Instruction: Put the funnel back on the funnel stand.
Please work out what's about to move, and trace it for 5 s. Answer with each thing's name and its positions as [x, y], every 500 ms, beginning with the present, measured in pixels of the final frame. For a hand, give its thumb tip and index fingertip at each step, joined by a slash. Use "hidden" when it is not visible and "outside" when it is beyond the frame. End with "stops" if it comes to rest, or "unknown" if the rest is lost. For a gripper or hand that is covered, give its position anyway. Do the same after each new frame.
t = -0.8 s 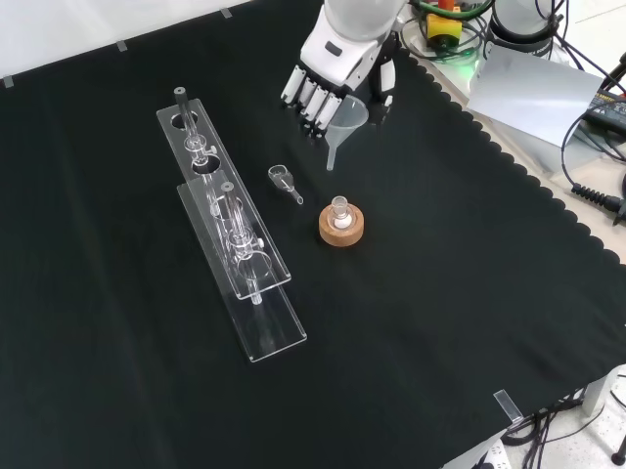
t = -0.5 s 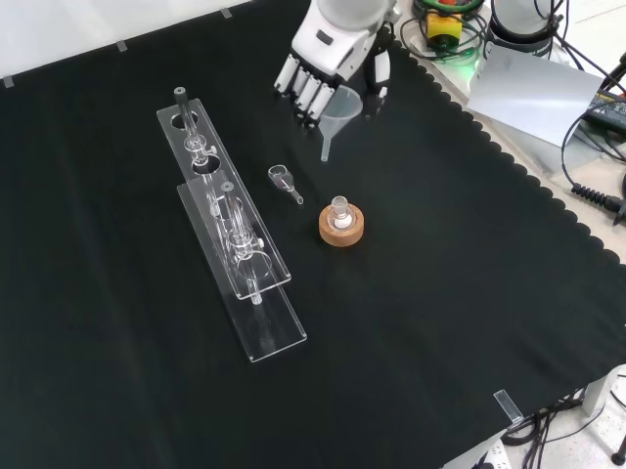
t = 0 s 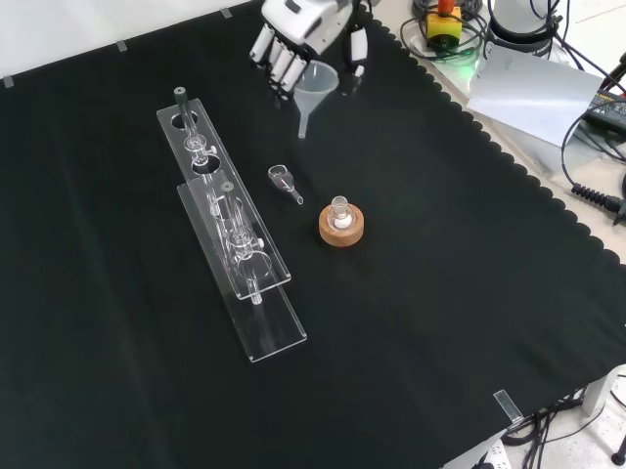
translucent plastic funnel: [313, 91] [275, 63] [236, 48] [203, 42] [191, 50] [185, 60] [180, 69] [181, 75] [183, 85] [182, 91] [180, 97]
white five-fingered robot hand: [349, 91]/[280, 103] [312, 66]/[239, 70] [272, 52]/[200, 53] [239, 47]/[166, 45] [226, 55]/[153, 53] [220, 66]/[148, 65] [215, 76]/[144, 75] [215, 81]/[144, 82] [217, 91]/[147, 92] [216, 98]/[146, 99] [215, 102]/[136, 106]

